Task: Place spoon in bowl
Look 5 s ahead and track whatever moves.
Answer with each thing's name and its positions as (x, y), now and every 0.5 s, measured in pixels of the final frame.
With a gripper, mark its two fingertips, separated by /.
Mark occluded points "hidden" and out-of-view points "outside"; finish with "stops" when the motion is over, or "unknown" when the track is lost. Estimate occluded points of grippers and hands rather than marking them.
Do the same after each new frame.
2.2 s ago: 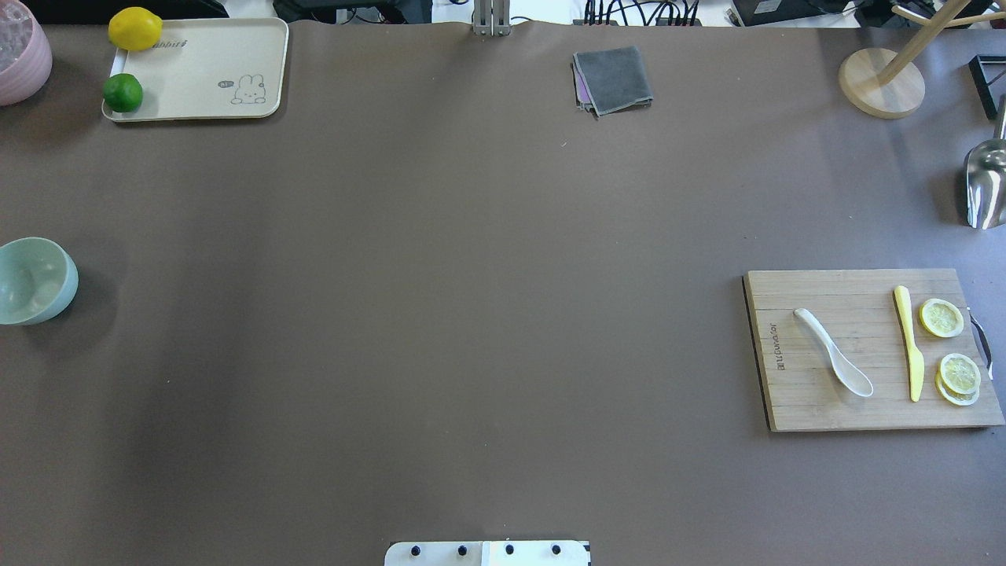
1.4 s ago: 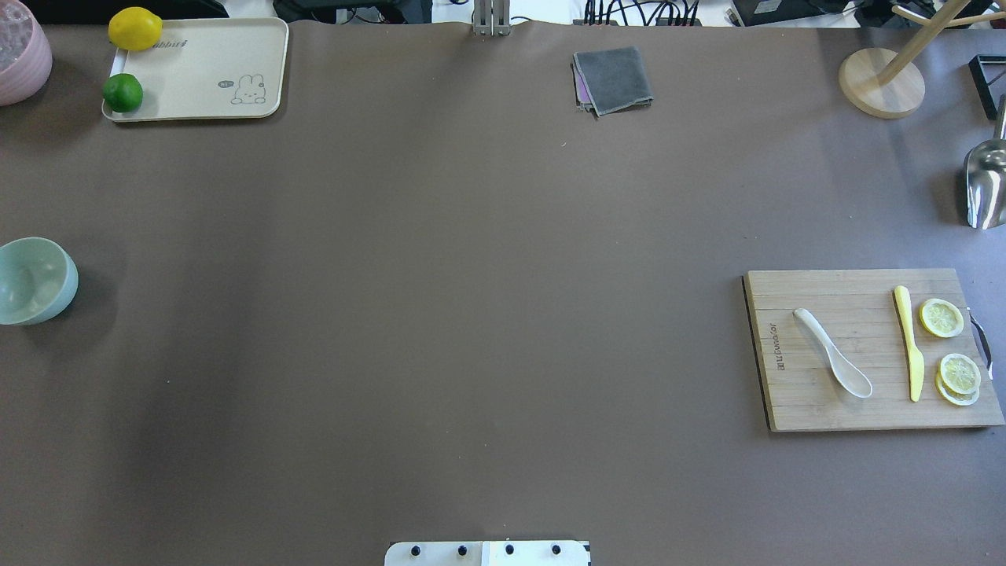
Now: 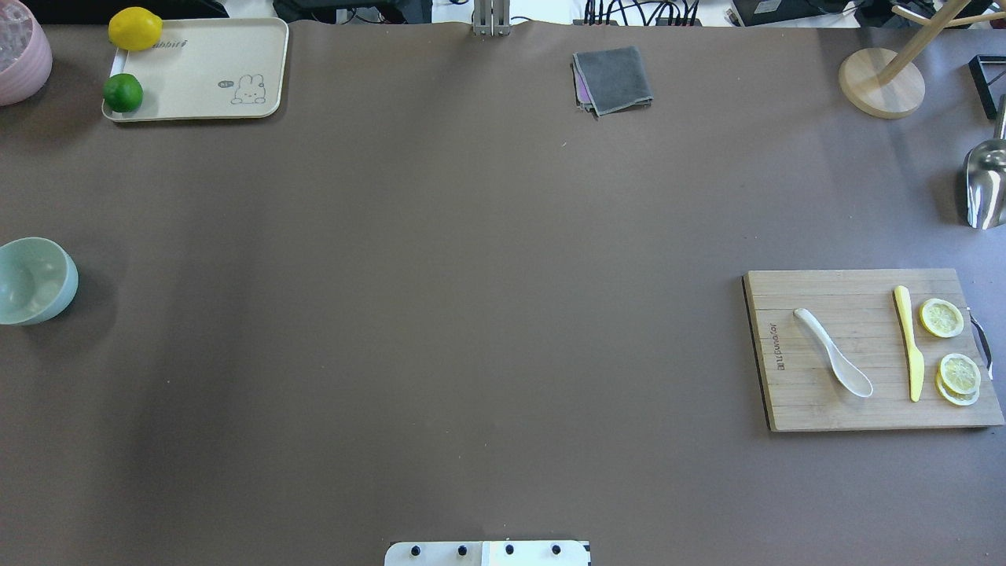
light green bowl: (33, 281) (33, 281) (33, 281) (33, 281) (33, 281) (33, 281) (33, 281) (35, 280) (53, 271) (183, 241) (314, 212)
robot's left gripper: outside outside outside outside outside outside outside/(16, 266) outside/(13, 276) (26, 264)/(27, 265) (90, 190)/(91, 190) (227, 155)/(229, 155)

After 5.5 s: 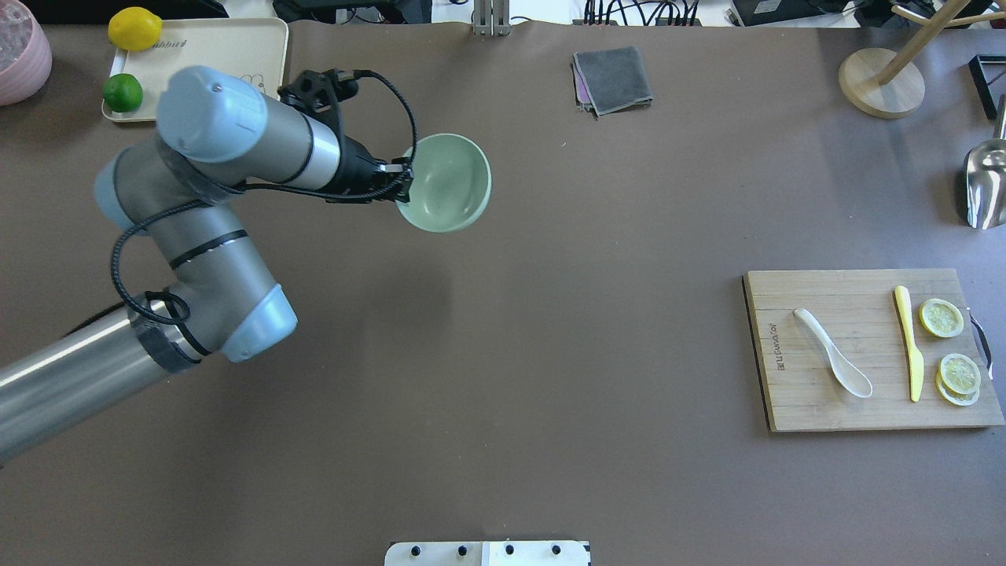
light green bowl: (443, 182) (506, 242) (496, 261) (480, 268) stops
white ceramic spoon: (838, 357) (838, 357) (838, 357) (838, 357) (838, 357) (838, 357) (838, 357) (838, 357) (838, 357) (841, 354) (816, 328)
robot's left gripper: (406, 198)/(408, 197) (469, 252)/(472, 252) (453, 262)/(455, 262) (437, 266)/(441, 266) (407, 239)/(457, 242) (349, 194)/(413, 200) (323, 185)/(387, 190) (315, 186)/(378, 192) stops
robot's right gripper: outside outside outside outside (990, 171)/outside (871, 239)/(928, 227) (815, 298)/(861, 274) (796, 330)/(837, 305) (803, 343)/(838, 320) (813, 338)/(822, 332) (814, 327)/(821, 322)

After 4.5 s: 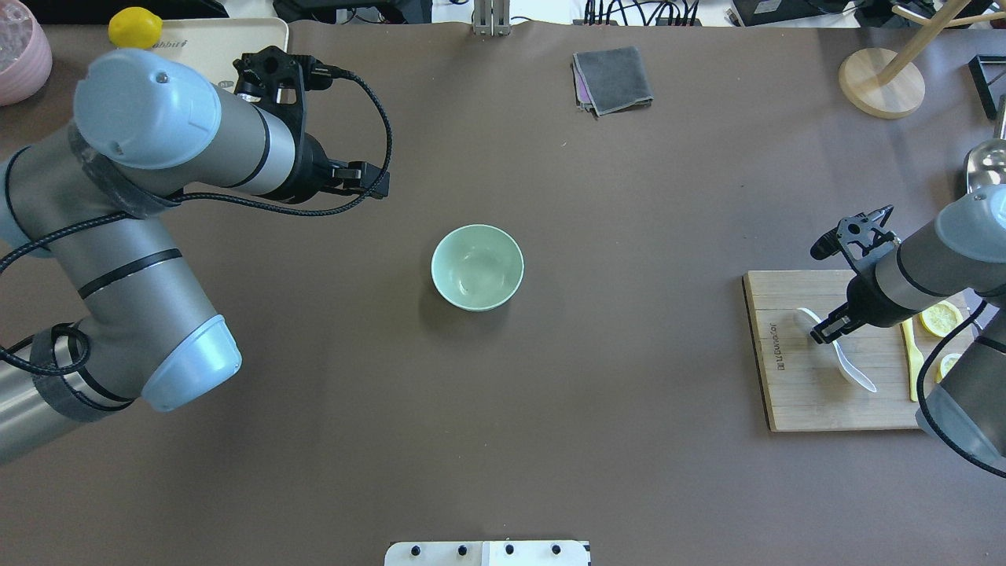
white ceramic spoon: (841, 354) (811, 324) (742, 261) (640, 225) (523, 220) (488, 253) (482, 270) (480, 272) (476, 258) stops
robot's left gripper: (314, 184)/(378, 190) (312, 184)/(376, 190) (252, 158)/(316, 167) (76, 112)/(140, 131) outside/(56, 124) outside/(49, 128) outside/(49, 130) outside/(49, 131) outside/(49, 131) outside/(53, 129) outside/(55, 115)
robot's right gripper: (813, 338)/(822, 332) (814, 324)/(821, 320) (742, 241)/(752, 238) (613, 187)/(625, 186) (510, 190)/(520, 190) (479, 222)/(489, 221) (472, 243)/(483, 242) (470, 244)/(481, 242) (467, 234)/(483, 232) (456, 210)/(508, 206) (600, 161)/(658, 161)

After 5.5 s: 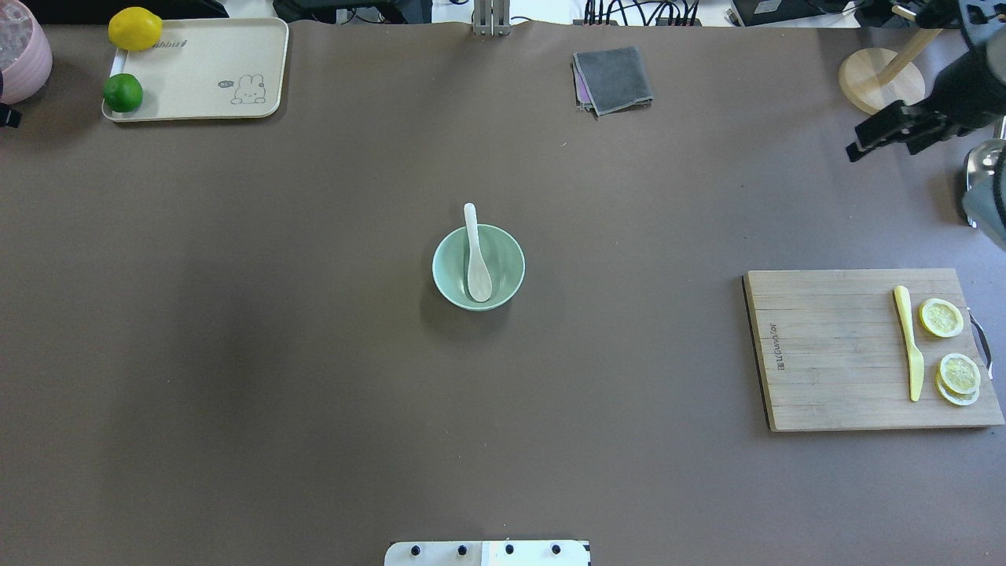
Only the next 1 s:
robot's left gripper: outside/(13, 118) outside outside
robot's right gripper: (852, 157)/(907, 150) outside outside

